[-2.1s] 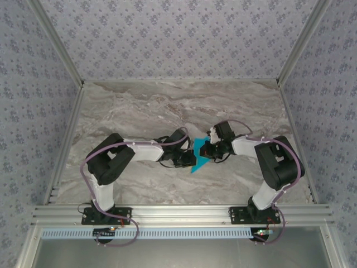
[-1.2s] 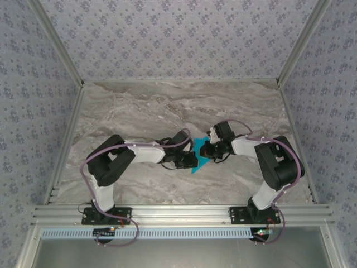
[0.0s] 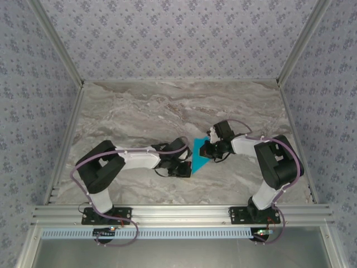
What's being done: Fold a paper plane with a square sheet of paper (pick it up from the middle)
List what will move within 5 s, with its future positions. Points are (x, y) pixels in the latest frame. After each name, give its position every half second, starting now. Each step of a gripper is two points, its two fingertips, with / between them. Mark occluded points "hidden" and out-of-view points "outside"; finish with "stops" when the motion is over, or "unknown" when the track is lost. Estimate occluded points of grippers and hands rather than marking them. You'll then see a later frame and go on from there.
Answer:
blue folded paper: (201, 152) (196, 150) (194, 149) (194, 149) (194, 149) (195, 149) (194, 150) (194, 150) (194, 143) (194, 137) (193, 129)
robot's left gripper: (189, 176)/(189, 176) (181, 160)/(181, 160) (185, 163)/(185, 163) (184, 165)/(184, 165) (184, 166)/(184, 166) (184, 166)/(185, 166) (173, 154)/(184, 151) (164, 156)/(181, 151) (164, 156)/(180, 150) (163, 155)/(178, 148) (173, 146)/(183, 136)
robot's right gripper: (200, 155)/(200, 155) (192, 152)/(193, 152) (193, 152)/(193, 152) (188, 155)/(189, 156) (197, 148)/(197, 148) (210, 133)/(211, 134) (194, 146)/(199, 150) (194, 147)/(199, 150) (192, 146)/(196, 149) (191, 147)/(191, 148) (195, 121)/(195, 122)

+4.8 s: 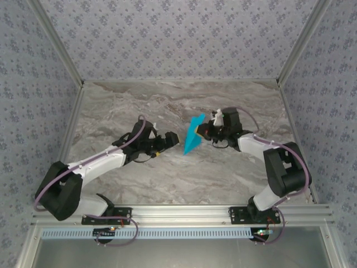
blue folded paper: (194, 133) (191, 122) (190, 125) (181, 134) (173, 143) (172, 146) (172, 146) (175, 147) (183, 150) stops
robot's left gripper: (165, 150)/(178, 141) (182, 139)/(188, 130) (185, 134)/(187, 130) (178, 137)/(180, 136) (162, 143)/(164, 143) (170, 146)/(185, 148) (140, 144)/(157, 137) (137, 148)/(153, 139) (143, 150)/(158, 139) (157, 154)/(168, 146) (168, 160)/(176, 154)
robot's right gripper: (194, 131)/(195, 132) (191, 120)/(192, 120) (189, 122)/(190, 123) (200, 127)/(206, 133) (213, 136)/(224, 142) (215, 141)/(227, 147) (178, 152)/(186, 152) (174, 154)/(180, 153) (184, 156)/(189, 153) (187, 152)/(192, 151) (193, 155)/(197, 155)

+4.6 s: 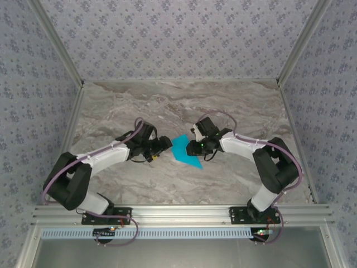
robot's left gripper: (159, 155)/(170, 147) (169, 160)/(176, 155) (176, 158)/(181, 154) (174, 159)/(179, 155) (182, 154)/(185, 151) (184, 153)/(184, 152) (183, 154)/(184, 154) (184, 152)/(185, 152) (183, 153)/(184, 152) (174, 149)/(178, 144) (157, 149)/(164, 142)
robot's right gripper: (188, 152)/(193, 152) (193, 155)/(197, 155) (194, 155)/(197, 155) (194, 154)/(197, 155) (194, 154)/(197, 155) (191, 150)/(203, 147) (188, 163)/(196, 153) (185, 163)/(191, 154) (186, 160)/(189, 155) (186, 159)/(187, 158) (183, 158)/(183, 158)

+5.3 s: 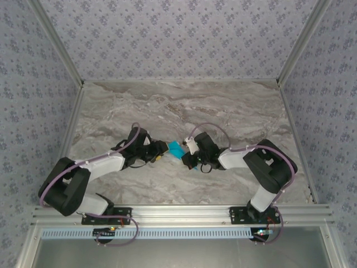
robot's left gripper: (163, 154)/(168, 149) (171, 155)/(175, 152) (175, 153)/(178, 151) (179, 152)/(181, 150) stops
robot's right gripper: (182, 159)/(182, 159) (181, 157)/(181, 157) (181, 157)/(182, 157) (181, 157)/(182, 157) (181, 157)/(182, 157) (185, 159)/(187, 159) (186, 160)/(187, 161) (188, 163)/(189, 163) (188, 165)/(189, 165) (191, 167)/(193, 168) (192, 167)/(194, 167)

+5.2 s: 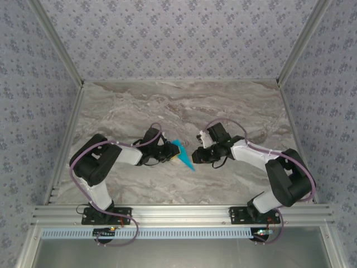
blue folded paper: (181, 153) (181, 153) (181, 154) (184, 157) (186, 158) (185, 155) stops
robot's right gripper: (192, 161)/(195, 161) (183, 161)/(184, 161) (185, 162)/(185, 162) (187, 166)/(187, 166) (189, 169)/(190, 169) (188, 164)/(188, 164) (188, 162)/(188, 162) (189, 166)/(190, 166) (190, 168)/(190, 168) (193, 173)/(193, 173) (189, 163)/(189, 163)

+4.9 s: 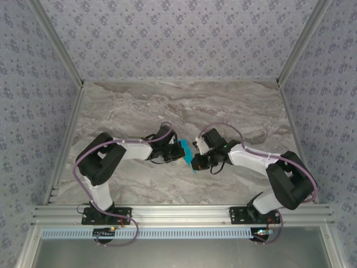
robot's left gripper: (183, 156)/(183, 156) (183, 156)/(183, 155) (183, 155)/(183, 155) (183, 155)/(184, 155) (182, 154)/(185, 153) (179, 150)/(183, 150) (175, 146)/(178, 146) (165, 138)/(167, 137) (184, 147)/(185, 147) (180, 144)/(180, 144) (170, 137)/(171, 137)
robot's right gripper: (192, 167)/(192, 167) (189, 163)/(189, 163) (196, 174)/(197, 174) (188, 160)/(189, 160) (190, 163)/(190, 163) stops

